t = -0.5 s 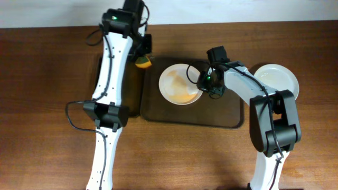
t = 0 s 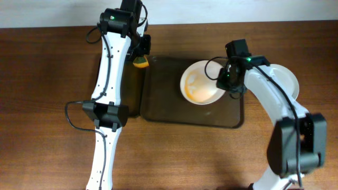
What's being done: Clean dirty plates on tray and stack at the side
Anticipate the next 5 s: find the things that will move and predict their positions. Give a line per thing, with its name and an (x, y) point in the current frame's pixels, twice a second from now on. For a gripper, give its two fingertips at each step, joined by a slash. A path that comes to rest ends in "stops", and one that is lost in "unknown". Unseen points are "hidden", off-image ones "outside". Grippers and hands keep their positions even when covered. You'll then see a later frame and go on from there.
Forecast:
white plate: (203, 82) (229, 80) (254, 77) (275, 77) (275, 83) stops
green and yellow sponge: (140, 60) (140, 60) (140, 60) (138, 61) (128, 65) (122, 73) (118, 83) stops
robot's left gripper: (143, 53)/(143, 53) (143, 53)/(143, 53) (143, 53)/(143, 53) (143, 53)/(143, 53) (134, 52)/(134, 52) (118, 78)/(128, 77) (91, 47)/(121, 45) (87, 44)/(119, 43) stops
robot's right gripper: (225, 87)/(225, 87) (228, 69)/(228, 69) (229, 73)/(229, 73) (304, 94)/(304, 94) (276, 71)/(289, 81) (242, 66)/(263, 73) (244, 73)/(261, 79) (260, 72)/(291, 79) (247, 67)/(278, 64) (239, 113)/(269, 109) (236, 118)/(264, 116)

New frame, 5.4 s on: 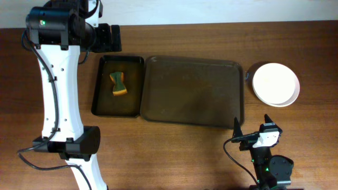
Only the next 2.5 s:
robot's left gripper: (87, 45)/(119, 43) (82, 66)/(114, 65) (75, 113)/(107, 111) (86, 120)/(116, 123) stops

